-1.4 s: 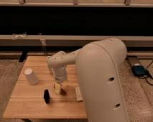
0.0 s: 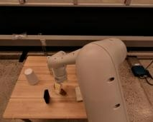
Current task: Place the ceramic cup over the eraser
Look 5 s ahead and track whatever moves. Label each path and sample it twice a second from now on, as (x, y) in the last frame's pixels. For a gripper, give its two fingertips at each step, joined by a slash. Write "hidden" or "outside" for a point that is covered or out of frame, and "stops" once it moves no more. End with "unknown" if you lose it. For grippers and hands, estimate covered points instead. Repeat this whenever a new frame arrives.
robot's right gripper: (66, 83)/(59, 96) (66, 83)/(59, 96) (66, 81)/(59, 93) (64, 70)/(57, 84) (51, 69)/(46, 84) (38, 71)/(35, 87) (32, 67)/(32, 82) (30, 65)/(31, 79) (30, 66)/(31, 79) (31, 69)/(32, 80) (32, 73)/(33, 77)

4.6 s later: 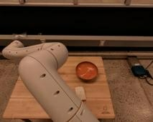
white ceramic cup: hidden (31, 76) (33, 75) (36, 75) (39, 78) (43, 81) (45, 84) (44, 89) (45, 92) (47, 94) (49, 93)
robot's right gripper: (31, 70)/(32, 80) (32, 73)/(32, 76) (32, 72)/(33, 73) (36, 73)/(36, 74) (40, 75)/(40, 76) (44, 78)/(44, 79) (46, 83)/(46, 84) (46, 87)/(46, 88) (45, 90)/(46, 91) (46, 89)/(47, 96) (47, 84)/(49, 100)

